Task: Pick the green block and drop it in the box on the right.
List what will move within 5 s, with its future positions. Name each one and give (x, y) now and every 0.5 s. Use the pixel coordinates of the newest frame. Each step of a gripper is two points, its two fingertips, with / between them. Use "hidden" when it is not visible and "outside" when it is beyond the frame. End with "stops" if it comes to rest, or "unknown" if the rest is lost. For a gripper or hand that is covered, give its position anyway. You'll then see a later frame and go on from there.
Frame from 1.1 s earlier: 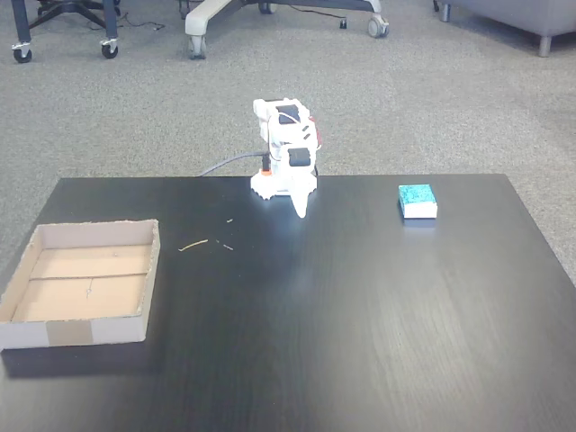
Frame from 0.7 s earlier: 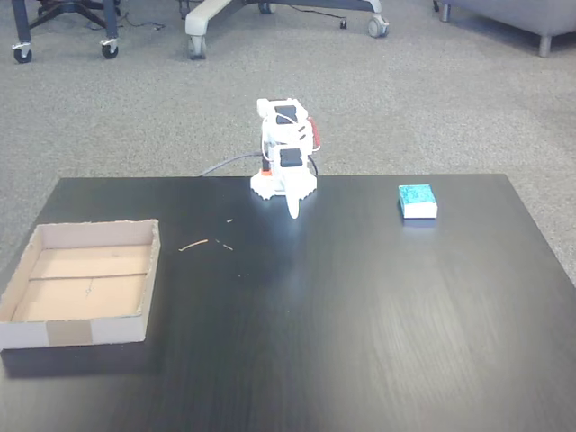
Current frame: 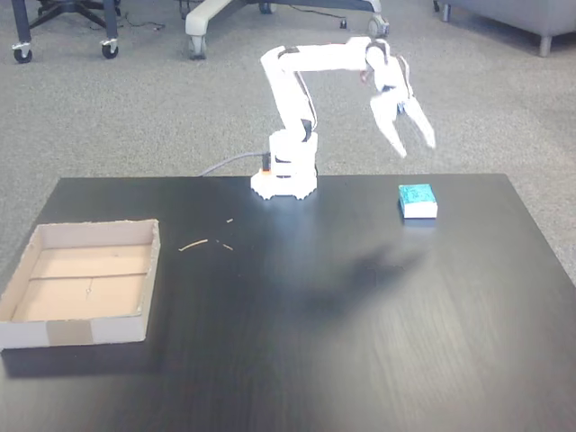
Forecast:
teal and white block: (418, 201) (418, 201) (393, 187) (290, 148) (107, 220) (93, 265) stops
white robot gripper: (404, 156)/(433, 148) (385, 197)/(431, 189) (378, 194)/(405, 187) (287, 155)/(294, 158) (115, 216)/(106, 226) (112, 230)/(104, 233) (254, 85)/(252, 83) (280, 196)/(280, 195) (290, 218)/(290, 217) (296, 218)/(296, 216) (297, 218)/(297, 216)

